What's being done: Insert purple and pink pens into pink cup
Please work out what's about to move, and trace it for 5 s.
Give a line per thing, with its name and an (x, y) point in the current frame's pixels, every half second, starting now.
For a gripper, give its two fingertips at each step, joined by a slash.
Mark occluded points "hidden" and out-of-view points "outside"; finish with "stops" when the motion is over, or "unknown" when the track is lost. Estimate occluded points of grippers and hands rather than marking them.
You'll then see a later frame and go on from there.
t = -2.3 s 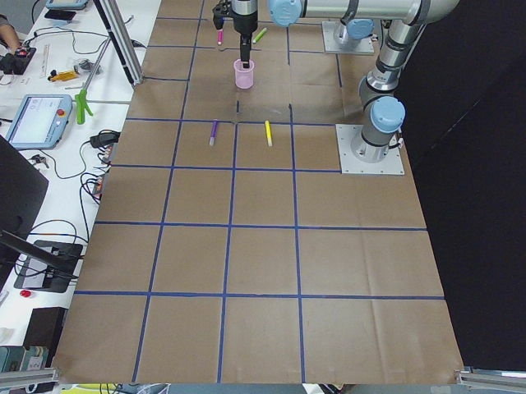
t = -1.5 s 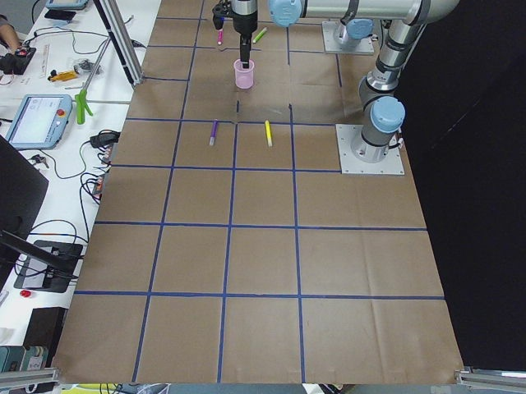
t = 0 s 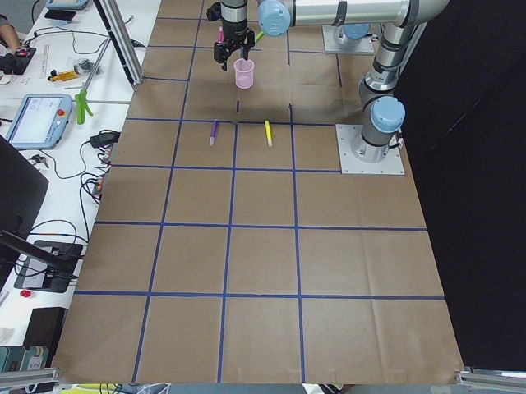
pink pen: (220, 36) hidden hidden hidden hidden (220, 36) (220, 36) (220, 36) (220, 36) (217, 30) (215, 21)
robot's left gripper: (224, 70)/(245, 62) (217, 72)/(240, 71) (214, 89)/(238, 88) (209, 112)/(231, 110) (201, 123)/(222, 123) (200, 129)/(221, 129) (202, 127)/(222, 127) (205, 128)/(225, 129) (206, 130)/(226, 130) (206, 131)/(222, 131) (208, 133)/(218, 133)
robot's right gripper: (259, 1)/outside (249, 16)/(233, 11) (244, 24)/(227, 22) (238, 32)/(222, 29) (233, 36)/(216, 33) (230, 39)/(214, 37) (230, 41)/(216, 40) (227, 42)/(218, 41) (224, 41)/(220, 41) (222, 37)/(219, 37) (214, 29)/(211, 28)

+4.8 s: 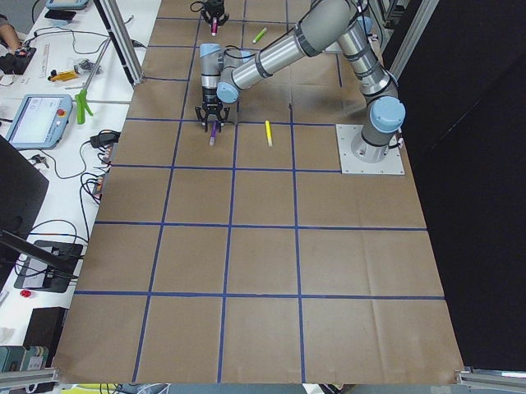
purple pen: (214, 132) (210, 133) (207, 131) (205, 127) (211, 116) (223, 98) (235, 85) (240, 78) (246, 71) stops
pink pen: (215, 26) (216, 13) (225, 13) (238, 23) (242, 30) hidden (246, 49) hidden hidden hidden hidden
robot's left gripper: (207, 131)/(220, 132) (208, 135)/(213, 136) (207, 135)/(211, 135) (203, 130)/(207, 130) (208, 120)/(212, 120) (224, 97)/(228, 97) (240, 81)/(245, 81) (247, 76)/(252, 76) (247, 73)/(251, 73) stops
robot's right gripper: (217, 33)/(213, 32) (215, 21)/(211, 20) (227, 16)/(224, 15) (239, 27)/(235, 25) (245, 35)/(241, 34) (247, 45)/(243, 44) (246, 55)/(242, 54) (246, 61)/(242, 60) (245, 67)/(241, 65) (249, 67)/(237, 63) (249, 54)/(232, 49)

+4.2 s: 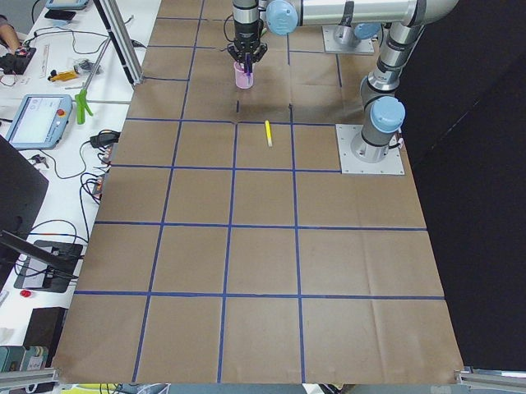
purple pen: (248, 68) (248, 68) (248, 69) (247, 69) (247, 69) (249, 62) (250, 54) (247, 54) (244, 55) (242, 55) (244, 63)
robot's left gripper: (246, 72)/(251, 72) (246, 72)/(251, 72) (246, 72)/(251, 72) (246, 72)/(250, 72) (247, 72)/(251, 71) (248, 65)/(252, 64) (247, 53)/(251, 52) (245, 42)/(249, 42) (240, 45)/(243, 44) (239, 49)/(243, 49) (244, 57)/(247, 56)
robot's right gripper: (246, 67)/(241, 66) (249, 65)/(234, 59) (251, 34)/(233, 29) outside outside outside stops

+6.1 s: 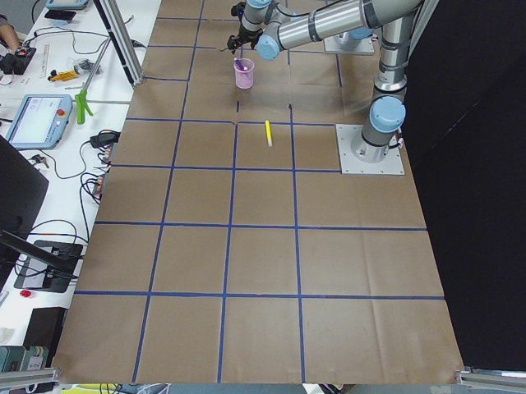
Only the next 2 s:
robot's left gripper: (234, 53)/(251, 49) (237, 62)/(254, 53) (245, 77)/(255, 62) (251, 70)/(253, 54) (255, 63)/(252, 46)

